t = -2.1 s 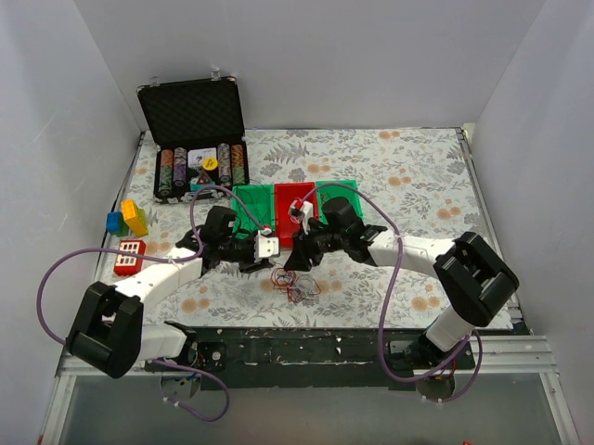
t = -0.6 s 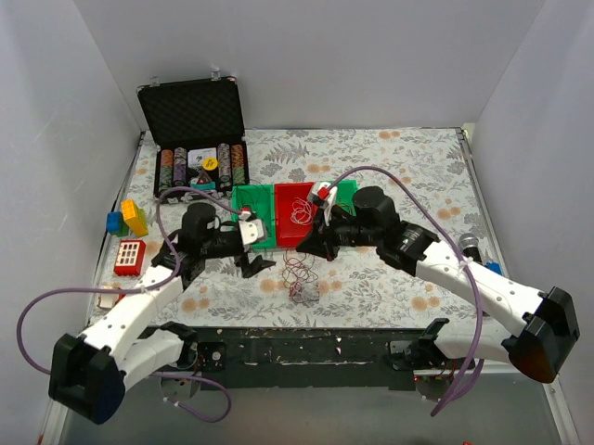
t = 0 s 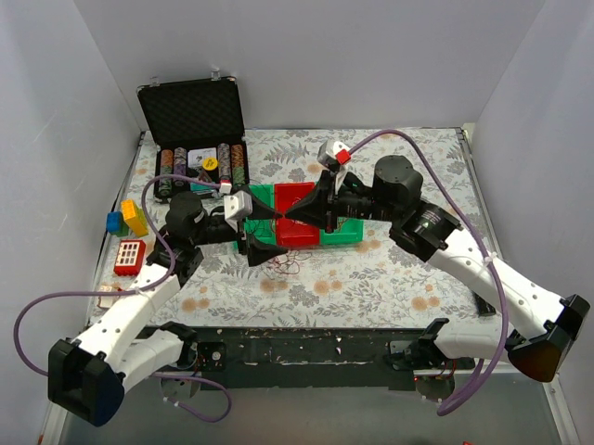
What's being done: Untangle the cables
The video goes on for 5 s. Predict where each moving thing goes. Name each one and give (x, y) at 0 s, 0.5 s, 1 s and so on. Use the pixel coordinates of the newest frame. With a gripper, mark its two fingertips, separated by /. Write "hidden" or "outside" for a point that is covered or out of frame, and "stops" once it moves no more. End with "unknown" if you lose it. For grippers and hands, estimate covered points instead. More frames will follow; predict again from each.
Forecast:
red cable: (287, 255) (279, 250) (299, 214) (301, 191) (298, 193) (278, 186) (294, 168) (340, 145) (384, 142) (391, 160) (332, 233)
white cable: (286, 265) (279, 276) (300, 270) (303, 265) (308, 267) (283, 269) (273, 280) (270, 287) (269, 286) (267, 285) (272, 275)
black cable: (286, 265) (279, 277) (300, 271) (305, 267) (310, 268) (284, 270) (272, 281) (269, 289) (269, 290) (267, 287) (270, 275)
robot's left gripper: (282, 216)/(288, 249) (295, 235)/(296, 244) (289, 250)/(290, 257) (280, 270)/(281, 272) (268, 227)/(281, 264) (301, 224)/(308, 257) (289, 255)/(290, 258) (280, 267)/(281, 272) (273, 272)/(275, 280) (272, 264)/(273, 271) (278, 239)/(280, 247)
robot's right gripper: (284, 213)/(284, 213) (283, 179)/(283, 179) (313, 121)/(313, 121) (332, 79)/(332, 79) (320, 87)/(320, 87) (288, 105)/(288, 105) (332, 65)/(332, 65) (433, 19)/(433, 19) outside (493, 15)/(493, 15) (340, 189)/(340, 189)

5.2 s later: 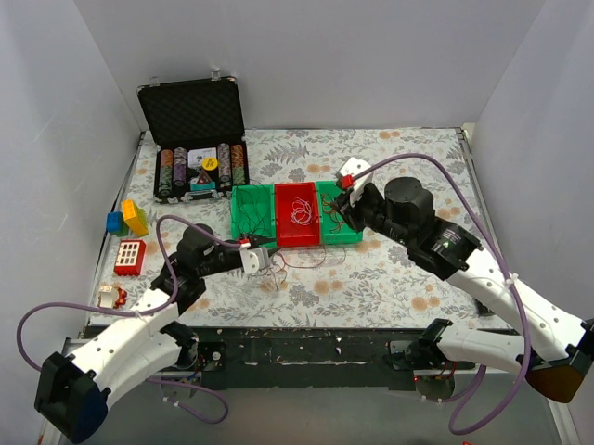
red cable: (313, 257) (305, 271) (293, 270) (291, 267) (297, 266) (299, 266) (293, 266) (293, 263) (307, 260) (317, 264) (314, 270)
white cable: (273, 273) (280, 270) (281, 270) (277, 267) (276, 267) (278, 268) (280, 268) (284, 257) (289, 229) stops
black cable: (271, 272) (277, 268) (278, 266) (274, 264) (274, 263) (277, 265) (279, 265) (282, 258) (287, 238) (278, 235) (273, 238)
robot's left gripper: (279, 239)/(281, 247) (278, 247)/(279, 259) (278, 254)/(281, 284) (274, 276)/(274, 284) (272, 277)/(272, 279) (274, 255)/(276, 267) (275, 265)/(275, 275) (276, 262)/(276, 264) (278, 210)/(279, 213) stops
robot's right gripper: (330, 203)/(333, 200) (311, 253)/(324, 228) (297, 280)/(307, 259) (296, 281)/(300, 275) (328, 279)/(328, 279) (327, 266)/(332, 262) (310, 268)/(314, 263) (297, 275)/(302, 269) (307, 274)/(307, 274) (309, 249)/(321, 235) (299, 253)/(309, 235)

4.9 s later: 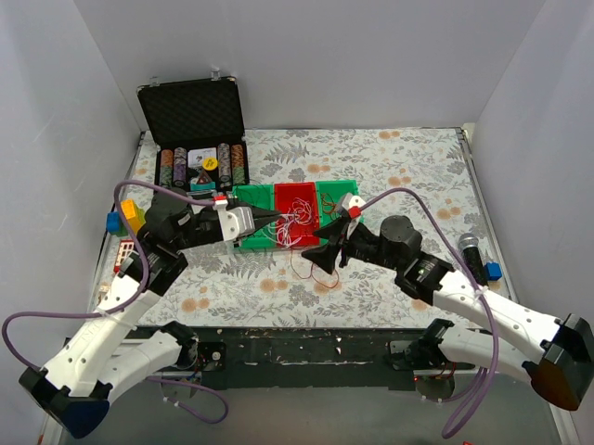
red cable: (314, 270) (315, 272) (315, 269) (314, 266) (311, 266) (306, 270) (305, 270) (303, 270) (300, 271) (313, 247) (331, 216)
white cable: (287, 228) (287, 225) (287, 222) (284, 201) (275, 172) (267, 170) (265, 173) stops
black cable: (274, 238) (272, 237) (272, 235) (281, 212) (291, 190) (281, 215) (263, 227) (280, 225) (266, 222) stops
robot's left gripper: (282, 213)/(282, 216) (282, 208)/(283, 211) (282, 205)/(283, 208) (277, 187)/(278, 190) (259, 147)/(261, 150) (259, 153)/(261, 156) (261, 160)/(263, 163) (258, 160)/(260, 163) stops
robot's right gripper: (301, 252)/(312, 233) (291, 247)/(299, 230) (295, 232)/(297, 225) (303, 230)/(303, 230) (324, 258)/(324, 258) (326, 266)/(339, 258) (324, 267)/(344, 252) (311, 271)/(329, 256) (307, 278)/(324, 262) (319, 265)/(319, 265) (331, 220)/(331, 220)

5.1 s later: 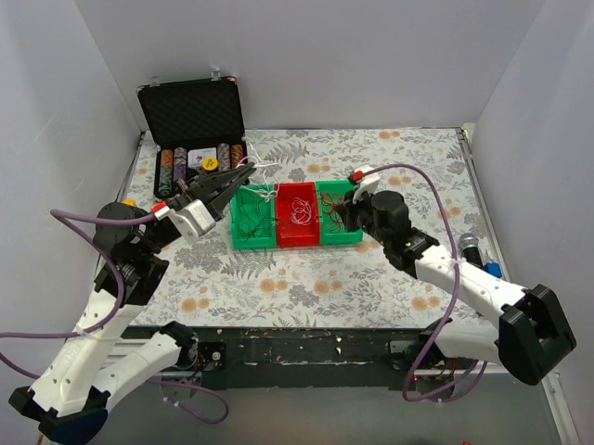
white cable: (263, 176) (261, 176) (262, 177) (261, 176) (263, 178) (264, 188) (265, 191) (265, 188) (217, 147) (162, 102) (111, 97)
black cable: (267, 220) (267, 235) (281, 230) (266, 230) (280, 234) (273, 236) (275, 242) (282, 238) (301, 233) (320, 229) (321, 251)
robot's left gripper: (254, 163)/(256, 166) (253, 163)/(255, 166) (253, 163)/(255, 166) (255, 162)/(257, 165) (255, 163)/(257, 166) (259, 177)/(261, 180) (260, 178)/(262, 181) (262, 177)/(263, 180) (233, 139)/(236, 141) (164, 94)/(169, 96) (89, 92)/(97, 93)
robot's right gripper: (335, 207)/(335, 207) (340, 199)/(340, 199) (348, 196)/(348, 196) (339, 203)/(356, 200) (320, 194)/(339, 186) (310, 217)/(318, 192) (293, 222)/(293, 195) (281, 215)/(281, 215) (323, 206)/(323, 206) (319, 208)/(319, 208) (317, 220)/(317, 220)

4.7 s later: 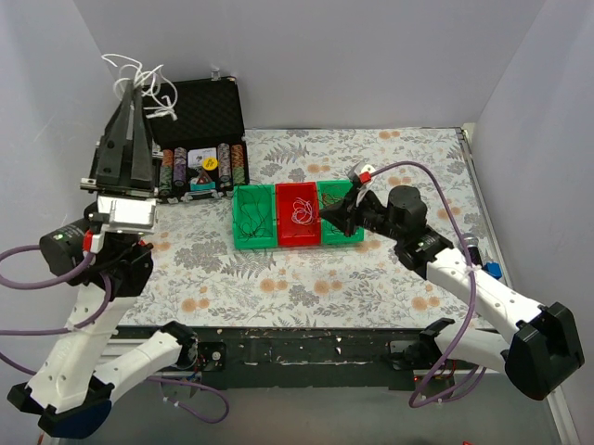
white cable: (145, 87) (134, 107) (174, 129) (168, 133) (170, 135) (172, 136) (173, 139) (174, 141) (174, 144) (202, 153) (253, 177)
black cable: (327, 227) (303, 227) (262, 189) (251, 207) (254, 207) (259, 189) (256, 198) (253, 208) (250, 217) stops
robot's left gripper: (131, 80)/(138, 81) (127, 112)/(134, 114) (157, 120)/(163, 123) (153, 125)/(159, 127) (154, 126)/(160, 129) (156, 127)/(162, 129) (157, 128)/(163, 130) (158, 129)/(165, 131) (158, 132)/(164, 134) (182, 132)/(187, 135) (250, 157)/(252, 160)
robot's right gripper: (319, 212)/(319, 212) (307, 205)/(307, 205) (262, 179)/(262, 179) (248, 186)/(248, 186) (251, 187)/(251, 187) (267, 181)/(267, 181) (268, 179)/(268, 179) (253, 175)/(253, 175) (247, 198)/(247, 198) (246, 194)/(264, 187) (311, 156)/(332, 155)

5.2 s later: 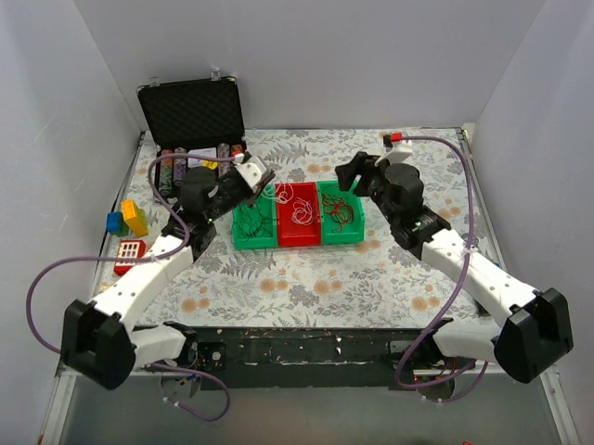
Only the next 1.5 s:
white cable: (278, 192) (299, 220) stops
robot's left gripper: (273, 172)/(275, 174) (287, 178)/(301, 197) (272, 180)/(293, 210) (245, 195)/(274, 218)
robot's right gripper: (337, 167)/(358, 168) (350, 177)/(372, 180) (345, 186)/(371, 186) (350, 196)/(376, 195)

